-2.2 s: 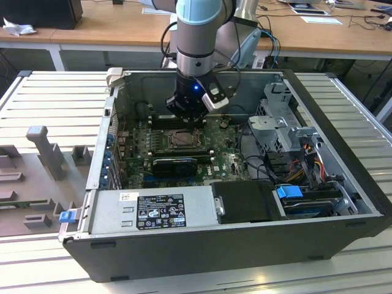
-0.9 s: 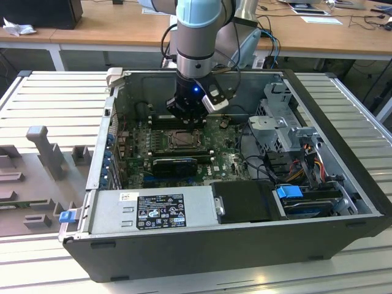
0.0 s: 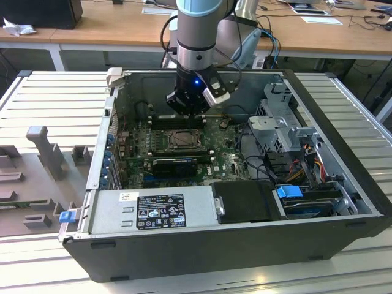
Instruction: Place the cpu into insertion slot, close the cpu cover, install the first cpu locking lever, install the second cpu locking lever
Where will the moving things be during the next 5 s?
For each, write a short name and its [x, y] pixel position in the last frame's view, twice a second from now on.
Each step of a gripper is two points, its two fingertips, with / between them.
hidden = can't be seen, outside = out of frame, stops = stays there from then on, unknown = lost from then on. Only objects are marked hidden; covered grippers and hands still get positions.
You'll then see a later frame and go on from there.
gripper: [191, 125]/[190, 125] [191, 125]/[191, 126] [191, 127]/[191, 127] [192, 122]/[191, 122] [192, 121]/[192, 121] [193, 127]/[193, 127] [193, 132]/[193, 132] [194, 136]/[193, 136] [194, 141]/[194, 141] [189, 143]/[188, 143] [181, 143]/[181, 143]

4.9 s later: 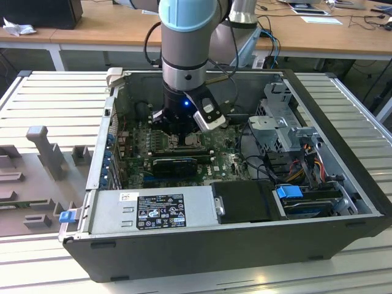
gripper: [182, 143]/[182, 143] [180, 144]/[180, 144] [179, 147]/[179, 147] [177, 146]/[177, 146] [174, 146]/[174, 146] [173, 147]/[172, 147] [170, 147]/[170, 147] stops

